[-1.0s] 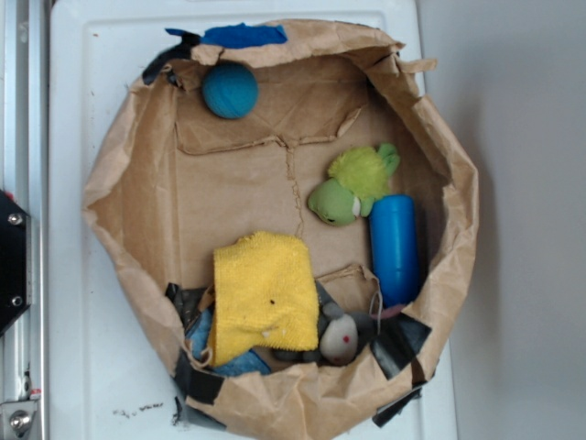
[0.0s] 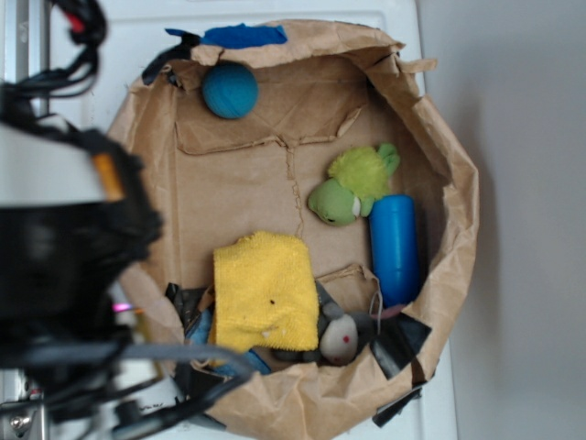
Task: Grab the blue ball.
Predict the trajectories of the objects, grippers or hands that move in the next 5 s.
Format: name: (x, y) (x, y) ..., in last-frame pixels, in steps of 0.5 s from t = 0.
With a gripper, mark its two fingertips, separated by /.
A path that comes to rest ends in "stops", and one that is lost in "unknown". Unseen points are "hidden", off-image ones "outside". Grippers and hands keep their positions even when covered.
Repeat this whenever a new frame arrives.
black robot gripper: (146, 344)/(110, 179) (181, 317)/(146, 162) (215, 290)/(182, 144) (299, 254)/(255, 129) (375, 243)/(339, 133) (342, 190)/(286, 100) (333, 179)/(275, 94) (318, 176)/(258, 93) (298, 179)/(238, 96) (288, 176)/(229, 96) (288, 163)/(229, 87)

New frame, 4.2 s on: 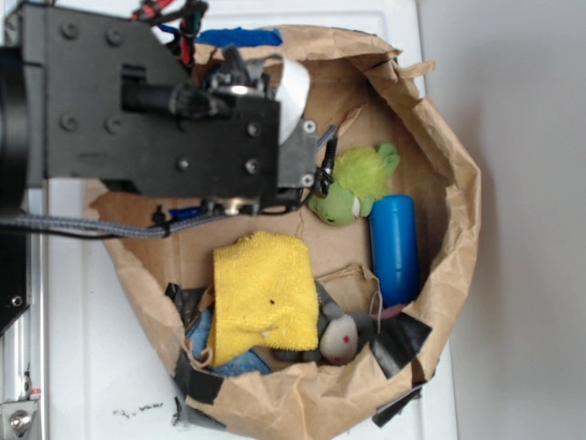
black robot gripper: (288, 183)/(229, 101) (288, 170)/(229, 92) (288, 158)/(229, 84) (288, 145)/(229, 75) (282, 136)/(226, 72) (275, 128)/(222, 70) (270, 121)/(221, 70) (269, 115)/(224, 74) (261, 117)/(224, 78) (266, 125)/(227, 82) (256, 147)/(206, 92)

